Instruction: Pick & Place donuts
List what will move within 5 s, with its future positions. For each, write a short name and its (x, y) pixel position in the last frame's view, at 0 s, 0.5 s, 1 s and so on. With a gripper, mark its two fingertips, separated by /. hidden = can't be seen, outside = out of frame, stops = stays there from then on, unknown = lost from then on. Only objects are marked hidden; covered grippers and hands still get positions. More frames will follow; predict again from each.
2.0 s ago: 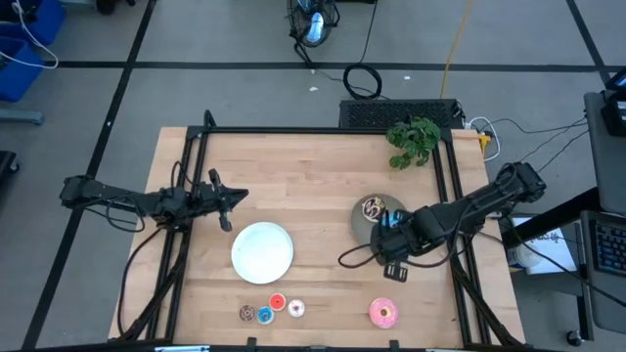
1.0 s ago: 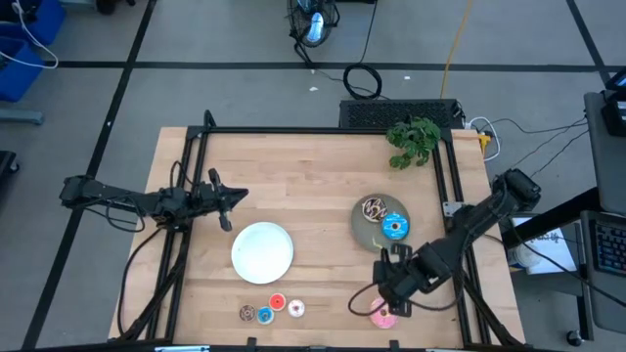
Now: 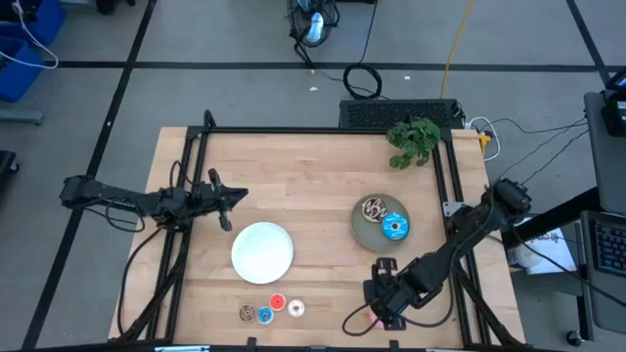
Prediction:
large pink donut: (383, 313) hidden hidden hidden (380, 306) (377, 290) (380, 259) (380, 246) (378, 241) (372, 226) (371, 225)
robot's right gripper: (377, 304)/(376, 294) (382, 314)/(378, 293) (382, 312)/(377, 293) (382, 309)/(378, 292) (378, 299)/(377, 296) (376, 285)/(376, 283) (380, 251)/(380, 249) (382, 239)/(382, 238) (380, 234)/(380, 233) (371, 217)/(372, 215) (366, 220)/(367, 219)

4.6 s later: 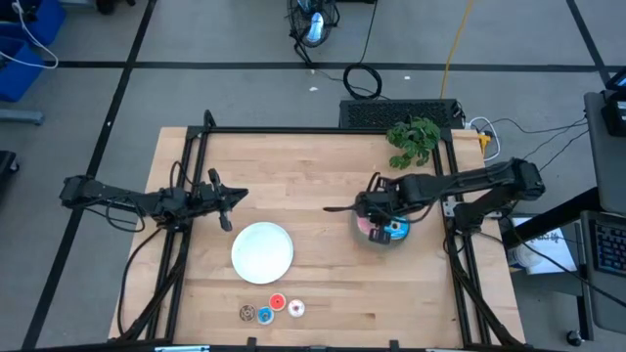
robot's left gripper: (249, 190)/(250, 191) (249, 190)/(250, 191) (249, 190)/(250, 191) (249, 190)/(250, 191) (249, 190)/(250, 192) (250, 193)/(251, 194) (249, 190)/(250, 191) (251, 195)/(251, 196) (259, 229)/(259, 231) (256, 277)/(256, 279) (248, 295)/(248, 300)
robot's right gripper: (371, 216)/(372, 214) (367, 221)/(367, 220) (369, 226)/(370, 217) (363, 219)/(366, 204) (363, 232)/(363, 230) (387, 224)/(387, 224) (393, 233)/(393, 233) (395, 224)/(395, 224) (389, 220)/(389, 220) stops

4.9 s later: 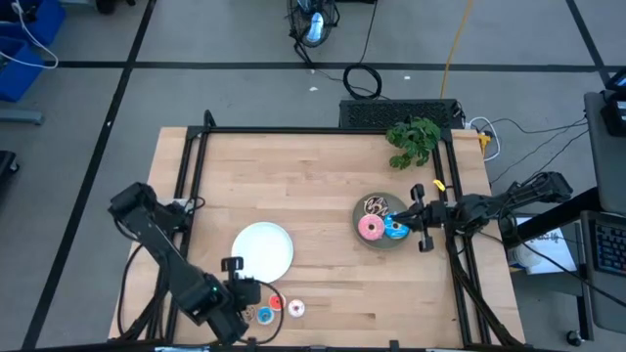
robot's left gripper: (249, 293)/(249, 295) (249, 296)/(248, 319) (247, 300)/(249, 328) (244, 299)/(246, 326) (247, 297)/(248, 324) (248, 298)/(249, 322) (247, 301)/(248, 316) (248, 286)/(249, 301) (241, 252)/(246, 265) stops

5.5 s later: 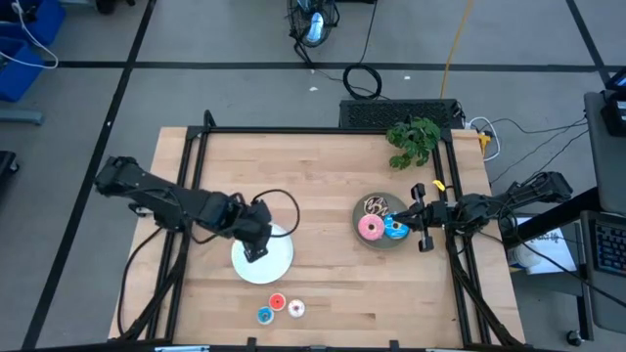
robot's left gripper: (255, 223)/(260, 235) (263, 228)/(268, 239) (260, 229)/(265, 240) (259, 232)/(263, 243) (260, 231)/(266, 247) (274, 236)/(279, 255) (270, 282)/(271, 289) (274, 312)/(274, 313) (269, 310)/(268, 331) (265, 301)/(266, 327) (265, 303)/(266, 326)

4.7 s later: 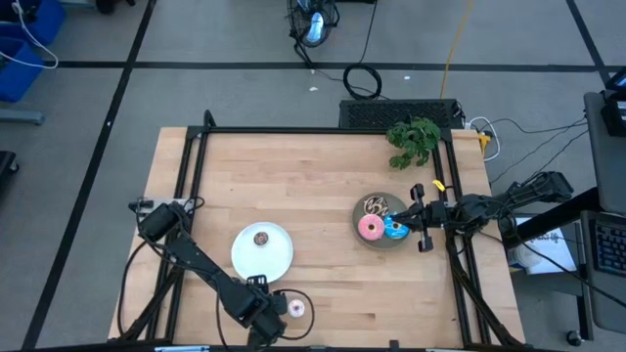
robot's left gripper: (265, 301)/(266, 326) (266, 303)/(267, 325) (267, 306)/(268, 319) (268, 307)/(268, 316) (259, 259)/(260, 271) (255, 246)/(257, 258) (249, 253)/(252, 264) (247, 253)/(250, 263) (247, 250)/(250, 260) (249, 250)/(252, 263) (247, 247)/(253, 271)

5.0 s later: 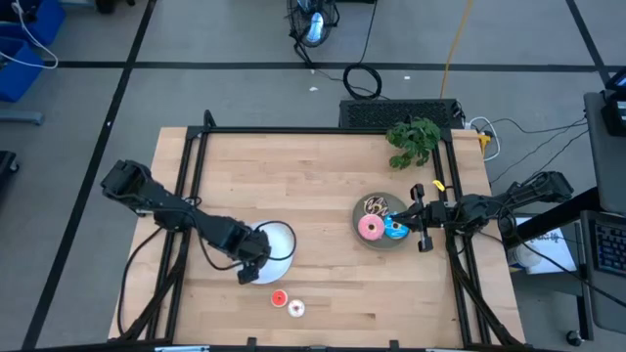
robot's left gripper: (247, 247)/(253, 271) (261, 249)/(265, 266) (266, 269)/(267, 270) (278, 279)/(278, 279) (295, 287)/(295, 287) (293, 294)/(292, 296) (293, 285)/(293, 288) (298, 285)/(293, 305) (290, 287)/(283, 309) stops

